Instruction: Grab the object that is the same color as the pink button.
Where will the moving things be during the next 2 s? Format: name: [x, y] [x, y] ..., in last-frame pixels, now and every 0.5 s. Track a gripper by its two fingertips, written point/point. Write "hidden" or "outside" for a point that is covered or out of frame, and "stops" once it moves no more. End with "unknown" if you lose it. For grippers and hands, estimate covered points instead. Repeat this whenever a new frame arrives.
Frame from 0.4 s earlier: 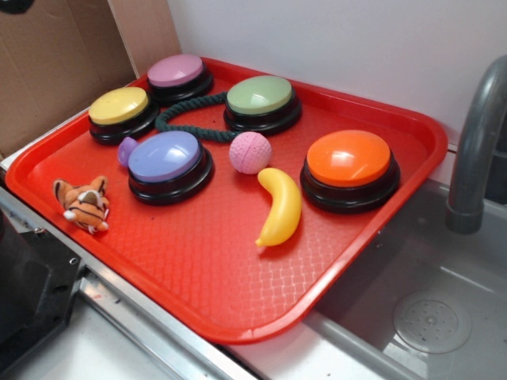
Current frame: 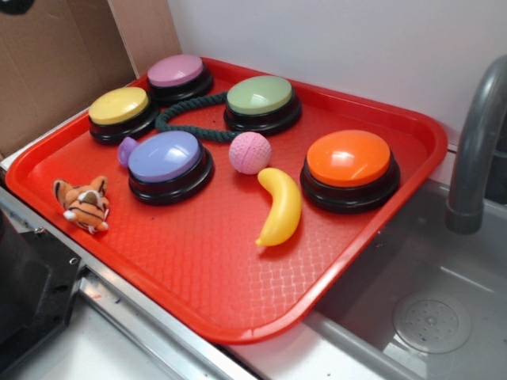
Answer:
robot's right gripper: outside/[26, 10] [123, 37]/[136, 71] [242, 92]/[225, 130] [277, 132]/[244, 168] [277, 147]/[249, 173]

